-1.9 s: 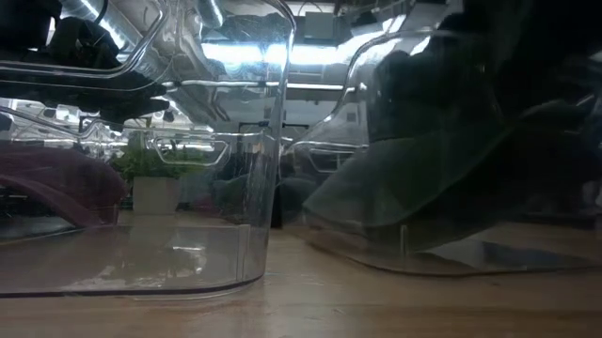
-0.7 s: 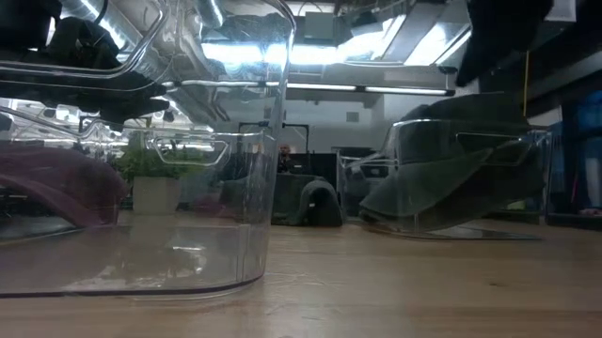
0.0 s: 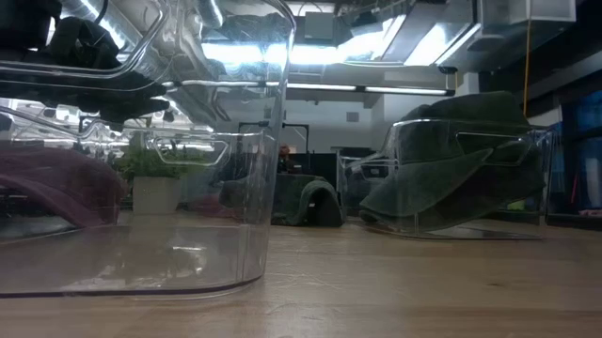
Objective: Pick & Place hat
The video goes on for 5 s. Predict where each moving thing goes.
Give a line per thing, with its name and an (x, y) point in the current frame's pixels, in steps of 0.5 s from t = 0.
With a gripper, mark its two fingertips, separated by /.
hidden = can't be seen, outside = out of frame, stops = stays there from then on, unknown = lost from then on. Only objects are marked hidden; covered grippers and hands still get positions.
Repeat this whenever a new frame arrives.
left gripper: (169, 103)/(166, 90) (169, 103)/(166, 90) (169, 103)/(166, 90) (169, 103)/(166, 90) (169, 103)/(166, 90) (169, 103)/(166, 90) (169, 102)/(166, 89) (163, 94)/(158, 69) (159, 95)/(149, 66) (156, 98)/(143, 72) (152, 86)/(117, 63)
right gripper: outside (470, 56)/(503, 61) (500, 98)/(533, 99) (504, 123)/(533, 123) (499, 133)/(527, 133) stops

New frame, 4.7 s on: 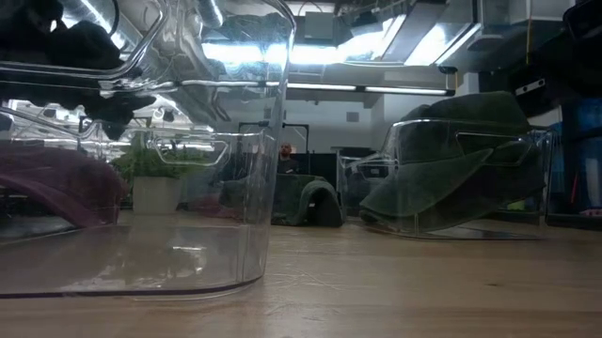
left gripper: (155, 100)/(141, 75) (150, 77)/(101, 55) (145, 54)/(60, 35) (141, 36)/(28, 19) (138, 40)/(29, 19) (135, 42)/(40, 20) (142, 34)/(91, 17) (108, 62)/(67, 51) (87, 93)/(55, 86) (71, 123)/(50, 118) (73, 141)/(51, 136)

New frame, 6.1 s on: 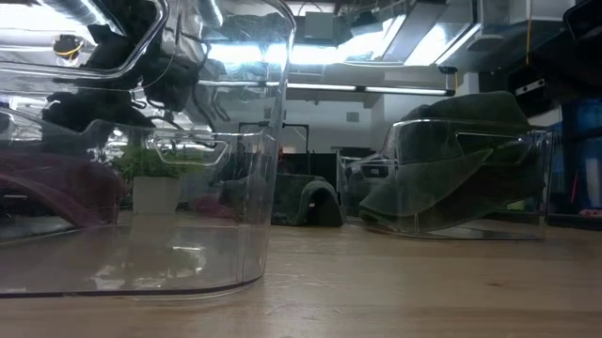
clear plastic bin: (136, 150) (136, 150) (139, 151) (148, 154) (151, 157) stops
maroon cap: (52, 186) (52, 187) (59, 189) (86, 193) (97, 194) (97, 194) (97, 195) (97, 198) (93, 199) (85, 194) (91, 180)
left gripper: (89, 174)/(56, 171) (93, 180)/(61, 177) (108, 188)/(78, 185) (147, 188)/(120, 186) (154, 184)/(128, 182) (164, 188)/(108, 186) (173, 197)/(90, 194) (169, 205)/(97, 202) (149, 201)/(113, 199) (125, 176)/(113, 175) (113, 142)/(103, 142)

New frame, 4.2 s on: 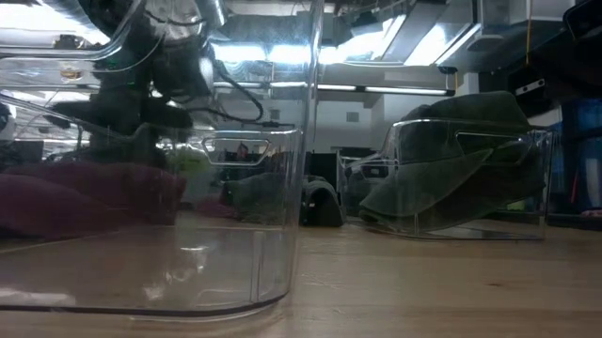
maroon cap: (87, 198) (85, 192) (96, 173) (93, 160) (94, 130) (121, 86) (148, 52) (150, 15) (127, 8) (129, 26) (148, 61)
left gripper: (132, 192)/(118, 192) (120, 164)/(110, 164) (108, 127)/(98, 127) (102, 103)/(91, 103) (96, 62)/(85, 62) (105, 19)/(94, 19) outside outside outside outside outside

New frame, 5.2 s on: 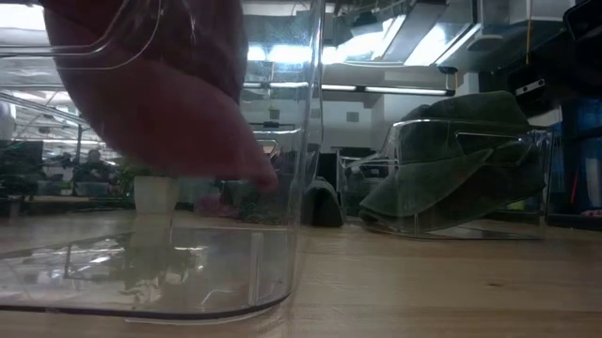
maroon cap: (155, 75) (169, 105) (146, 117) (141, 120) (137, 123) stops
left gripper: outside outside outside outside outside outside (193, 42)/(141, 38) (198, 56)/(147, 52) (208, 85)/(156, 81) (217, 118)/(166, 114) (230, 155)/(179, 150)

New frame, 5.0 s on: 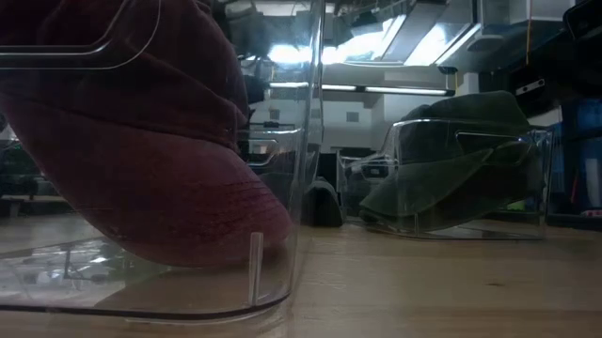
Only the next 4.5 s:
dark green cap: (281, 200) (281, 200) (281, 200) (281, 200) (282, 196) (281, 177) (280, 170) (283, 180) (287, 193) (290, 201)
left gripper: (230, 155)/(179, 150) (230, 182)/(183, 180) (227, 197)/(191, 195) (217, 199)/(203, 199) (212, 186)/(203, 186) (204, 149)/(195, 149) (191, 133)/(182, 133) (150, 131)/(140, 131) (103, 131)/(93, 131) (75, 131)/(64, 131)

